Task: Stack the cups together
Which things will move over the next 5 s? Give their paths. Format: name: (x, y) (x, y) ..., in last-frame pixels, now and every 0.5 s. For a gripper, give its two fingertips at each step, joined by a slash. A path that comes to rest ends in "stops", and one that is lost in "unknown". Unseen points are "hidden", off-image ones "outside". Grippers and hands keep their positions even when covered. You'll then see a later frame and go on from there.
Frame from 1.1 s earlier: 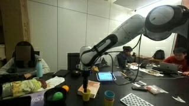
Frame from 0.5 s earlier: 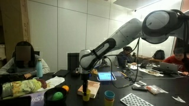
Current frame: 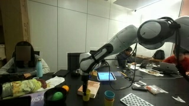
yellow cup: (86, 95) (86, 95) (86, 94) (90, 90) (95, 86) (101, 87) (106, 88) (110, 87) (112, 89) (112, 93) (112, 97)
stack of blue, orange and yellow cups: (109, 99) (109, 99) (109, 99) (109, 99) (109, 99) (111, 100) (113, 100) stops
gripper: (86, 89)/(85, 95) (88, 95)/(87, 99) (88, 97)/(88, 98) (88, 94)/(88, 94) (94, 89)/(94, 89) (101, 93)/(101, 93) (105, 92)/(105, 92) (108, 91)/(108, 91) (110, 94)/(110, 94) (112, 95)/(112, 95) (114, 94)/(113, 97)

